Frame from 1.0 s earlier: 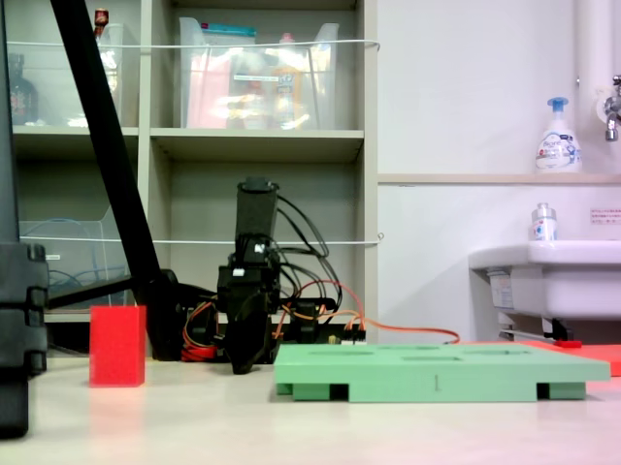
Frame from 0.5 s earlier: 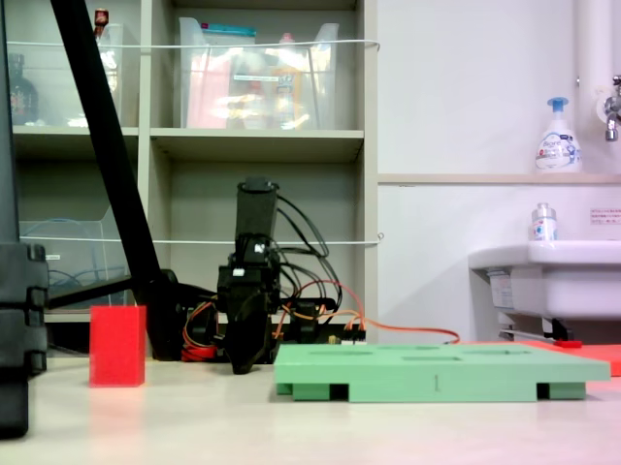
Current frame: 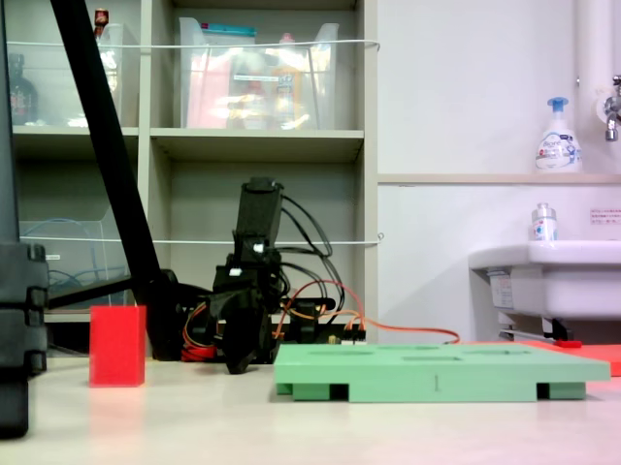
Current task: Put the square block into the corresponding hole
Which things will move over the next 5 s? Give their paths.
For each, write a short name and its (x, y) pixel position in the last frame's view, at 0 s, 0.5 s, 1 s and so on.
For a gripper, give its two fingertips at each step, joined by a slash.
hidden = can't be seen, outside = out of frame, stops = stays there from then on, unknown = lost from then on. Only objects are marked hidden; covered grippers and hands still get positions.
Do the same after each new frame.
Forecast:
red square block: (117, 346) (117, 346) (117, 346) (117, 346) (117, 346) (128, 343) (135, 342) (144, 319) (207, 282) (334, 269) (394, 275)
black robot gripper: (234, 372)/(240, 372) (181, 320)/(236, 332) (156, 255)/(224, 279) (94, 251)/(194, 305) (49, 300)/(175, 349) (85, 339)/(166, 352) (102, 346)/(170, 347) (116, 325)/(179, 330) (183, 292)/(240, 298) (306, 280)/(367, 276) (363, 286)/(426, 278)

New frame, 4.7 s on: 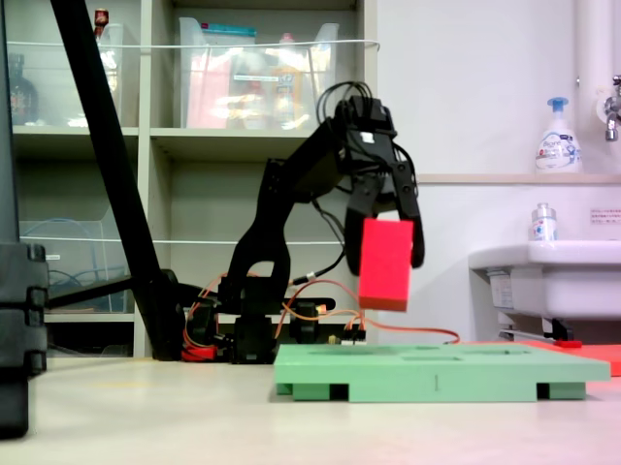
red square block: (385, 264) (400, 283) (415, 301) (424, 315) (430, 328) (435, 340) (432, 351) stops
black robot gripper: (355, 275)/(417, 267) (368, 294)/(432, 285) (382, 312)/(446, 303) (390, 326)/(455, 316) (396, 339)/(461, 328) (393, 344)/(469, 339) (348, 322)/(477, 346) (363, 147)/(369, 146) (235, 259)/(240, 261) (237, 361)/(243, 361) (239, 368)/(245, 368)

